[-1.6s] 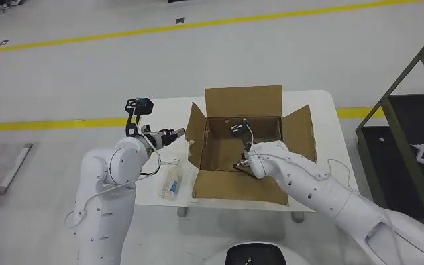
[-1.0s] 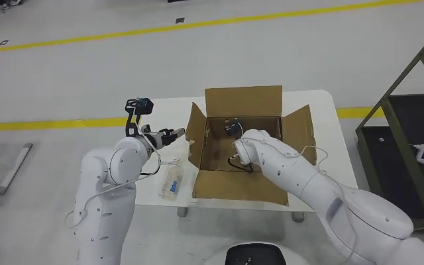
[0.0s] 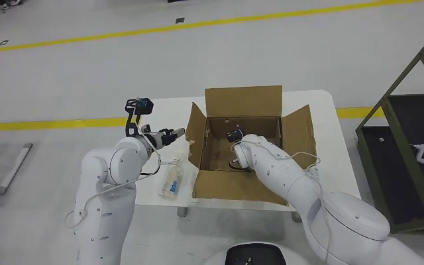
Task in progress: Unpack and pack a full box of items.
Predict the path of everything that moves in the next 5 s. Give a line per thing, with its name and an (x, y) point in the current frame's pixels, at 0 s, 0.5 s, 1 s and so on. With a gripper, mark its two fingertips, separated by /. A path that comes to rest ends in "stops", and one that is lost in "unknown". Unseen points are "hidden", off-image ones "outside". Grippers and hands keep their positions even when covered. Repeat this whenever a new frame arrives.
robot's right gripper: (240, 161)/(254, 156) (243, 162)/(253, 159) (246, 162)/(250, 160) (239, 156)/(243, 154) (238, 162)/(247, 156) (226, 156)/(253, 139) (226, 155)/(253, 138) (226, 155)/(253, 138) (226, 155)/(253, 138) (226, 154)/(253, 136) (233, 157)/(259, 137)

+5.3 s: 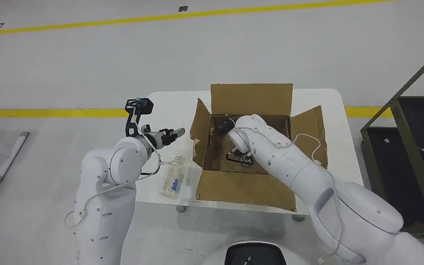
round metal flange: (246, 161) hidden hidden hidden hidden hidden hidden hidden (270, 109) (286, 124) (314, 147)
robot's right gripper: (232, 157)/(259, 137) (234, 164)/(259, 145) (241, 164)/(254, 154) (240, 162)/(252, 154) (243, 163)/(251, 157) (240, 155)/(244, 153) (231, 137)/(234, 135) (237, 141)/(240, 140) (242, 129)/(245, 128) (314, 102)/(318, 100) (336, 146)/(341, 147)

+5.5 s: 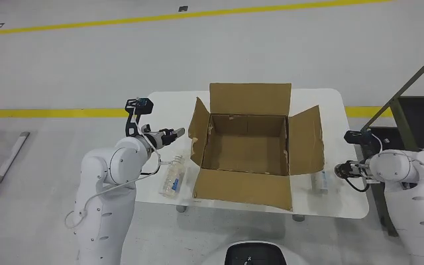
robot's left gripper: (148, 132)/(186, 131) (148, 132)/(186, 131) (148, 132)/(186, 131) (148, 132)/(186, 131) (148, 132)/(186, 131) (153, 159)/(189, 165) (158, 171)/(192, 178) (160, 176)/(192, 182) (161, 178)/(192, 184) (154, 175)/(186, 179) (155, 177)/(185, 181)
robot's right gripper: (341, 169)/(346, 170) (336, 173)/(341, 174) (326, 170)/(346, 171) (323, 123)/(361, 118) (333, 108)/(341, 106) (326, 96)/(326, 96) (316, 99)/(316, 99) (314, 98)/(314, 98) (309, 97)/(309, 97) stops

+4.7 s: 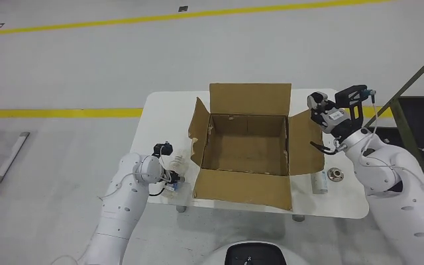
clear plastic water bottle: (175, 176) (174, 177) (169, 151) (165, 126) (172, 108) (183, 100) (223, 108) (234, 116) (237, 125) (236, 136) (237, 143)
robot's left gripper: (155, 176)/(185, 180) (159, 179)/(183, 182) (162, 172)/(176, 173) (153, 140)/(169, 141) (174, 108)/(189, 109) (178, 108)/(193, 109) (225, 114)/(238, 115) (231, 126)/(244, 126) (233, 130)/(246, 129) (230, 149)/(245, 146) (229, 150)/(243, 147)
robot's right gripper: (308, 96)/(308, 96) (306, 97)/(307, 97) (307, 97)/(307, 97) (299, 102)/(299, 102) (295, 108)/(295, 108) (296, 111)/(296, 111) (297, 113)/(298, 113) (304, 111)/(305, 111) stops

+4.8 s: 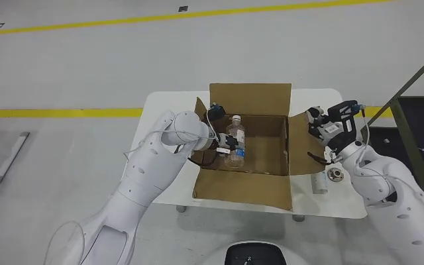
clear plastic water bottle: (235, 142) (239, 144) (232, 146) (230, 149) (231, 156) (240, 158) stops
robot's left gripper: (229, 150)/(243, 147) (233, 151)/(247, 148) (224, 153)/(239, 152) (221, 153)/(238, 152) (213, 141)/(249, 139) (210, 118)/(248, 120) (206, 118)/(245, 121) (206, 118)/(245, 121) (182, 99)/(222, 98) (149, 99)/(192, 100) (149, 99)/(192, 100)
robot's right gripper: (305, 111)/(305, 111) (303, 111)/(303, 110) (303, 110)/(303, 110) (304, 110)/(305, 110) (305, 110)/(305, 110) (319, 98)/(319, 97) (369, 125)/(369, 125) (363, 149)/(363, 149) (345, 164)/(345, 164) (330, 173)/(333, 173) (311, 176)/(337, 173)

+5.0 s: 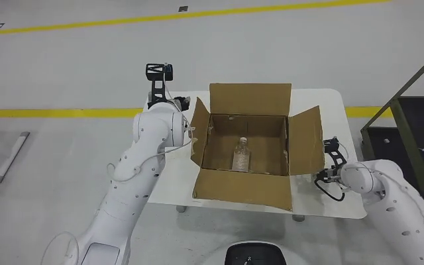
white spray bottle: (319, 178) (319, 178) (326, 161) (330, 126) (290, 130) (266, 137) (246, 143) (229, 150) (224, 155) (222, 158) (222, 158)
robot's left gripper: (149, 99)/(192, 100) (149, 99)/(192, 100) (149, 99)/(192, 100) (149, 99)/(192, 100) (149, 99)/(192, 100) (147, 100)/(190, 101) (129, 110)/(172, 111) stops
robot's right gripper: (311, 176)/(337, 173) (310, 178)/(327, 176) (316, 171)/(325, 171) (332, 119)/(334, 123) (274, 131)/(277, 134) (265, 135)/(268, 137) (239, 140)/(245, 143) (223, 150)/(230, 152) (218, 153)/(229, 155) (217, 150)/(230, 153) (257, 124)/(260, 125)

